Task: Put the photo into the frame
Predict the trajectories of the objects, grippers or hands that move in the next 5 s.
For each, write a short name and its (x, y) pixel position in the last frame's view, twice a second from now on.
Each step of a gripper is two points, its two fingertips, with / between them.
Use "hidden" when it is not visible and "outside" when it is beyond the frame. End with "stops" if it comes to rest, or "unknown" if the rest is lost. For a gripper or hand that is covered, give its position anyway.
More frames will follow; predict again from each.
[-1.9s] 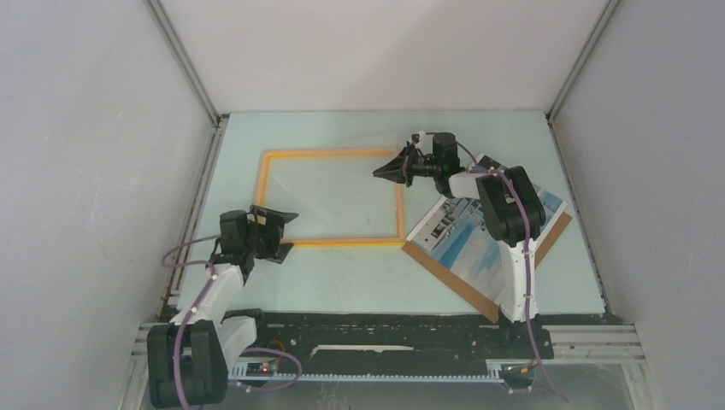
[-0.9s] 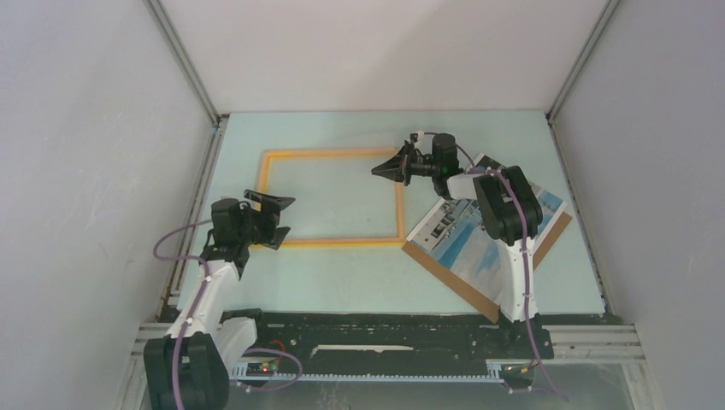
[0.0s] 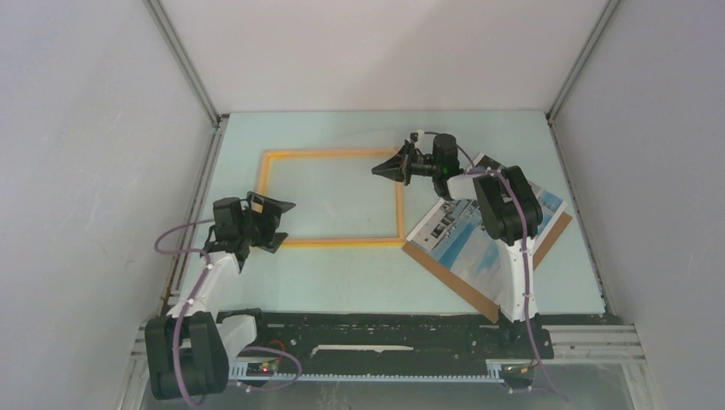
clear plastic pane: (331, 188) (335, 193) (339, 198) (340, 199) (341, 200) (342, 203) (342, 205) (342, 205) (342, 205) (339, 202) (335, 196)
robot's left gripper: (286, 232)/(292, 205) (279, 230)/(286, 203) (273, 226)/(279, 200) (277, 223)/(279, 196) (279, 227)/(281, 201) (276, 212)/(275, 188) (276, 210)/(277, 188) (277, 217)/(279, 205) (277, 216)/(278, 212) (275, 215)/(275, 215) (267, 215)/(267, 215)
robot's right gripper: (372, 170)/(372, 170) (381, 179)/(381, 179) (394, 190)/(394, 190) (395, 191)/(395, 191) (395, 199)/(395, 199) (397, 206)/(397, 206) (400, 206)/(400, 206) (400, 207)/(400, 207) (400, 206)/(400, 206) (396, 202)/(396, 202) (388, 194)/(388, 194)

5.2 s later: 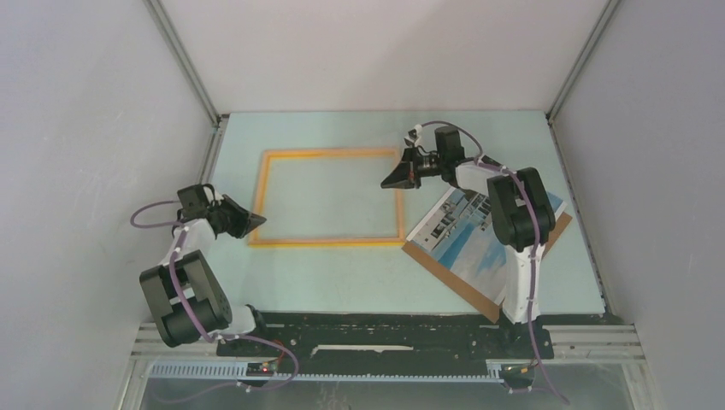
yellow wooden picture frame: (330, 197) (330, 197) (330, 197) (328, 196) (326, 195) (324, 193) (321, 191) stops
clear plastic pane: (332, 193) (327, 190) (326, 189) (325, 188) (324, 187) (323, 186) stops
robot's left gripper: (264, 219)/(264, 219) (259, 216)/(259, 216) (260, 214)/(260, 214) (260, 211)/(260, 211) (259, 209)/(259, 209) (258, 205)/(258, 205) (257, 201)/(257, 201) (253, 205)/(255, 201) (231, 214)/(244, 192) (231, 209)/(245, 187) (243, 210)/(254, 189)
robot's right gripper: (381, 185)/(381, 185) (376, 181)/(376, 181) (374, 177)/(374, 177) (372, 173)/(372, 173) (373, 169)/(373, 169) (372, 170)/(372, 170) (372, 169)/(372, 169) (368, 165)/(368, 165) (368, 165)/(368, 165) (367, 168)/(367, 168) (367, 172)/(367, 172)

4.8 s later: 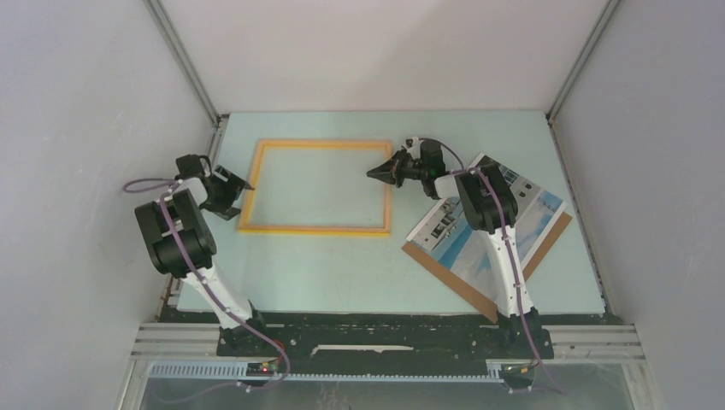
robot's left gripper: (242, 210)/(253, 189) (246, 211)/(256, 190) (246, 212)/(255, 194) (234, 181)/(249, 166) (242, 183)/(256, 171) (252, 181)/(255, 178) (252, 180)/(253, 180) (247, 182)/(257, 175) (242, 167)/(251, 160) (247, 170)/(253, 165) (255, 179)/(259, 176)

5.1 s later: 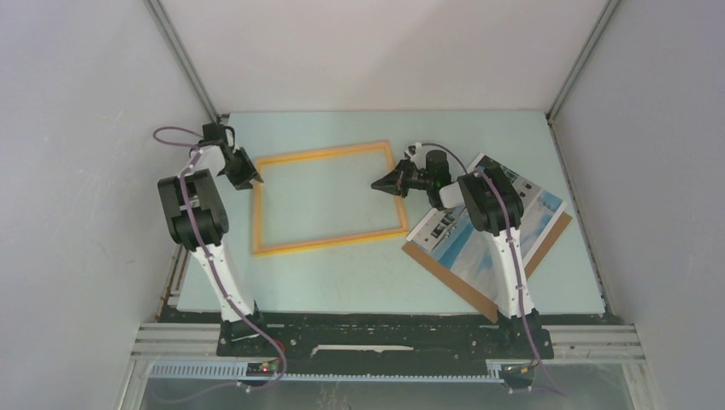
robot's left gripper: (255, 186)/(262, 181) (251, 185)/(262, 177) (252, 180)/(256, 176) (254, 177)/(254, 176) (253, 176)/(253, 176) (253, 176)/(253, 176) (252, 176)/(252, 175) (252, 176)/(252, 175) (252, 176)/(252, 176) (251, 181)/(255, 177) (247, 171)/(256, 163)
robot's right gripper: (371, 185)/(371, 185) (373, 183)/(373, 183) (370, 179)/(370, 179) (369, 174)/(369, 174) (368, 173)/(368, 173) (364, 166)/(364, 166) (364, 170)/(364, 170) (366, 178)/(368, 180) (367, 174)/(382, 182) (381, 177)/(402, 180) (390, 190)/(406, 193)

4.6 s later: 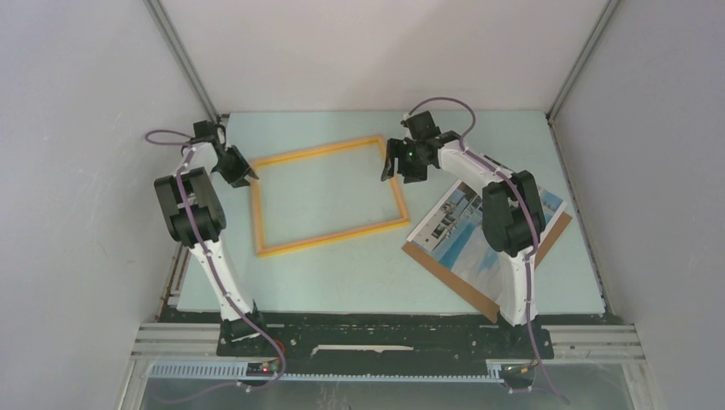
robot's left gripper: (251, 183)/(257, 178) (246, 168)/(255, 160) (259, 161)/(269, 153) (273, 142)/(284, 132) (327, 149)/(343, 140) (412, 203)/(434, 206) (411, 214)/(433, 215) (421, 219)/(443, 216) (425, 222)/(445, 218) (430, 219)/(445, 211) (423, 224)/(439, 215)
robot's right gripper: (383, 179)/(403, 182) (391, 189)/(406, 193) (390, 199)/(402, 201) (390, 206)/(411, 211) (508, 215)/(523, 236) (504, 228)/(517, 249) (498, 229)/(510, 250) stops

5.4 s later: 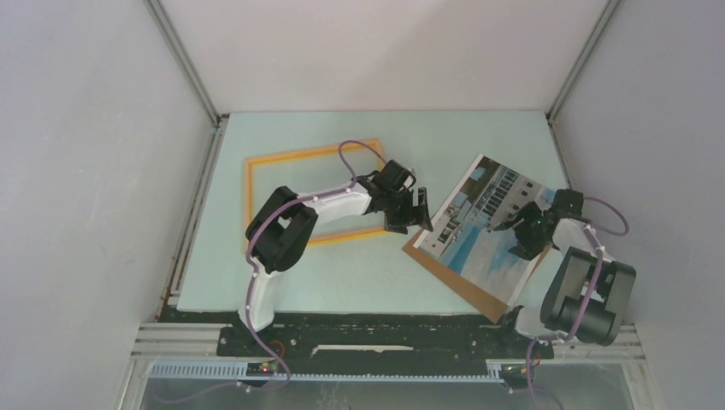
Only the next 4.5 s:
photo of building and sky: (492, 225) (492, 225) (492, 225) (488, 223) (485, 220) (481, 217) stops
robot's left gripper: (408, 232)/(431, 228) (417, 211)/(441, 211) (411, 218)/(435, 217) (415, 217)/(439, 215) (417, 215)/(440, 211) (421, 205)/(442, 199) (427, 199)/(443, 187) (434, 195)/(443, 181) (445, 186)/(448, 170) (409, 192)/(429, 184)
robot's right gripper: (496, 229)/(509, 249) (535, 222)/(548, 244) (531, 226)/(544, 246) (533, 226)/(546, 247) (529, 222)/(541, 243) (518, 216)/(528, 237) stops

